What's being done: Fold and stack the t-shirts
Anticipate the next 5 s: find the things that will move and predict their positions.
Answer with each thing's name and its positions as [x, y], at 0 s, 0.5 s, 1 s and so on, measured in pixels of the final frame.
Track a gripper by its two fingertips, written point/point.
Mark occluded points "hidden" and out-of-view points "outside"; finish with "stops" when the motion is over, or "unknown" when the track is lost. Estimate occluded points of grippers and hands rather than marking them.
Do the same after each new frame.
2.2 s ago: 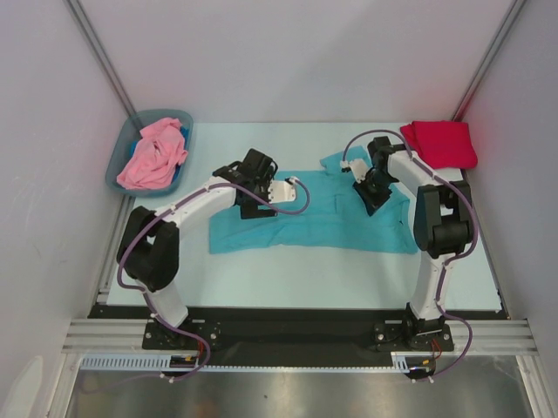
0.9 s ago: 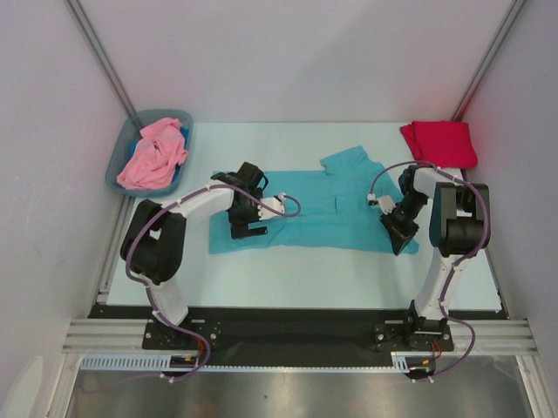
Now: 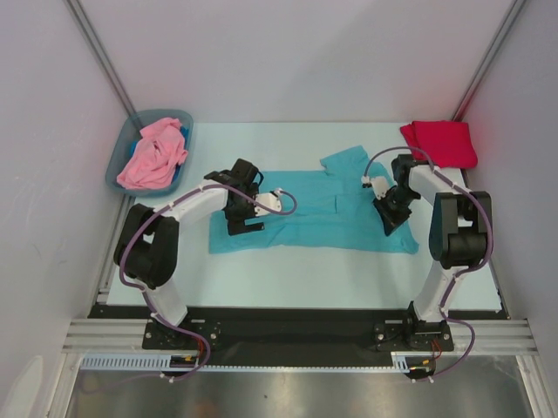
robot's left gripper: [235, 207]/[239, 233] [230, 197]/[235, 224] [225, 193]/[230, 220] [225, 184]/[231, 211] [216, 143]/[236, 163] [213, 145]/[234, 156] [218, 151]/[239, 161] [220, 153]/[240, 162] [225, 169]/[242, 177] [216, 175]/[234, 180] [223, 173]/[240, 178]
robot's right gripper: [387, 234]/[387, 234] [391, 238]/[391, 238] [404, 237]/[404, 237] [397, 215]/[400, 212] [377, 156]/[387, 152] [360, 157]/[370, 154] [355, 154]/[366, 149] [358, 151]/[369, 146] [358, 153]/[369, 148] [360, 153]/[371, 147] [361, 149]/[373, 142]

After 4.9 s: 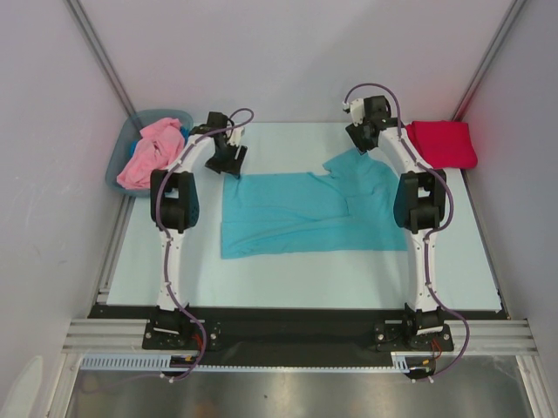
robot's left gripper: [222, 173]/[239, 178] [233, 175]/[234, 175] [232, 176]/[232, 176] [224, 170]/[224, 170] [225, 169]/[225, 169] [224, 169]/[224, 169] [223, 171]/[223, 171] [223, 172]/[223, 172] [223, 177]/[223, 177] [221, 179]/[221, 179] [219, 180]/[219, 180]
robot's right gripper: [361, 150]/[372, 142] [362, 149]/[374, 141] [361, 149]/[373, 141] [360, 155]/[372, 148] [365, 154]/[376, 148] [352, 155]/[366, 149] [352, 152]/[363, 148] [354, 151]/[356, 150] [360, 151]/[360, 151] [383, 144]/[383, 144] [382, 154]/[382, 154]

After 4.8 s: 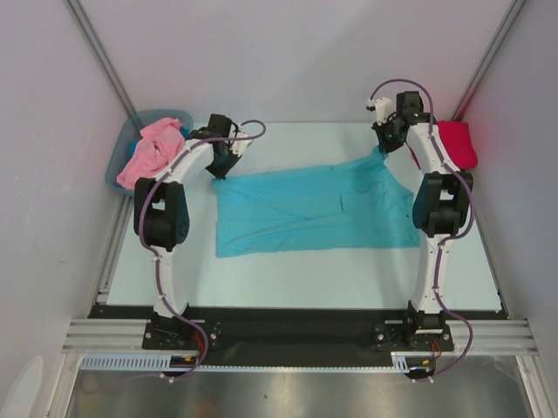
teal t-shirt: [322, 209] [321, 211] [321, 214] [320, 217] [321, 219] [322, 221] stops
robot's left gripper: [220, 178]/[220, 178] [218, 182]/[218, 182] [217, 184]/[217, 184] [220, 189]/[220, 189] [219, 197]/[219, 197] [221, 201]/[221, 201] [221, 204]/[221, 204] [221, 208]/[221, 208] [223, 213]/[223, 213] [223, 218]/[223, 218] [216, 217]/[223, 233]
robot's right gripper: [381, 150]/[381, 150] [390, 158]/[390, 158] [393, 164]/[393, 164] [397, 186]/[397, 186] [401, 187]/[401, 187] [406, 192]/[406, 192] [410, 195]/[410, 195] [411, 202]/[411, 202] [412, 205]/[412, 205] [411, 208]/[413, 206] [412, 211]/[418, 202]

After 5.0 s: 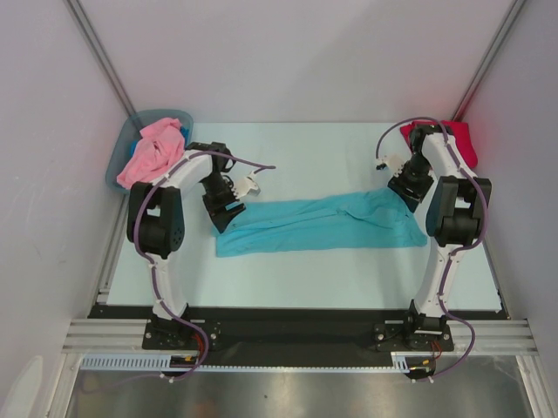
robot's left gripper: [216, 217]/[223, 232] [211, 199]/[220, 214] [215, 195]/[226, 210] [219, 204]/[228, 221] [224, 212]/[231, 228] [222, 228]/[230, 243] [229, 231]/[229, 231] [229, 239]/[229, 239] stops
robot's right gripper: [412, 211]/[418, 202] [406, 208]/[413, 199] [387, 218]/[394, 210] [383, 213]/[391, 205] [384, 210]/[393, 204] [392, 198]/[402, 191] [391, 196]/[400, 191] [391, 196]/[400, 191] [388, 207]/[397, 202] [389, 211]/[399, 207] [389, 210]/[399, 206]

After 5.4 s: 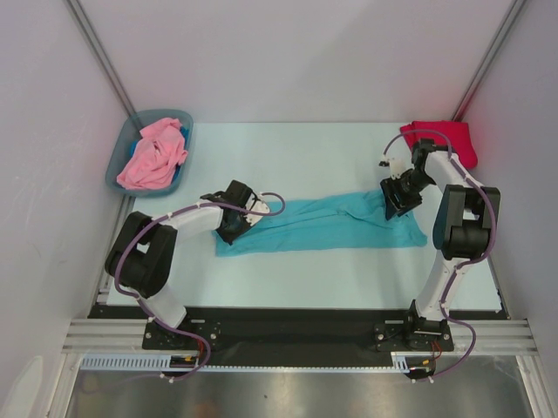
robot's right gripper: [387, 218]/[397, 215] [385, 218]/[395, 215] [392, 214]/[393, 214] [393, 213]/[393, 213] [403, 199]/[403, 199] [415, 198]/[415, 198] [417, 198]/[417, 198] [405, 216]/[405, 216] [415, 221]/[415, 221] [408, 228]/[414, 224] [393, 203]/[393, 203]

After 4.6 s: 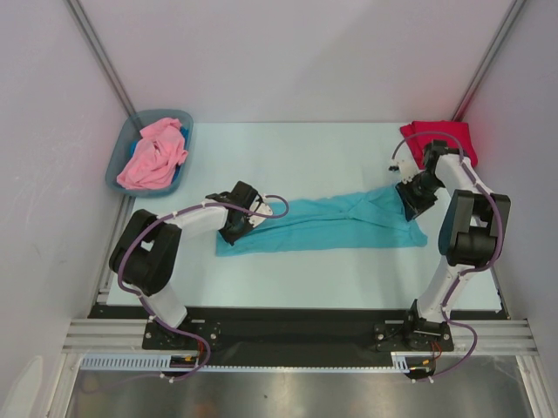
robot's left gripper: [229, 240]/[229, 240] [229, 240]/[229, 240] [229, 240]/[229, 240] [229, 240]/[229, 240] [229, 240]/[229, 240] [230, 240]/[230, 240] [240, 224]/[240, 225] [226, 216]/[233, 226] [223, 211]/[231, 221] stops
robot's right gripper: [407, 219]/[411, 217] [386, 205]/[386, 205] [383, 204]/[383, 204] [373, 211]/[373, 211] [368, 213]/[372, 210] [363, 204]/[369, 201] [363, 204]/[369, 200] [363, 204]/[369, 201] [363, 207]/[369, 203] [365, 202]/[365, 202] [364, 204]/[364, 204]

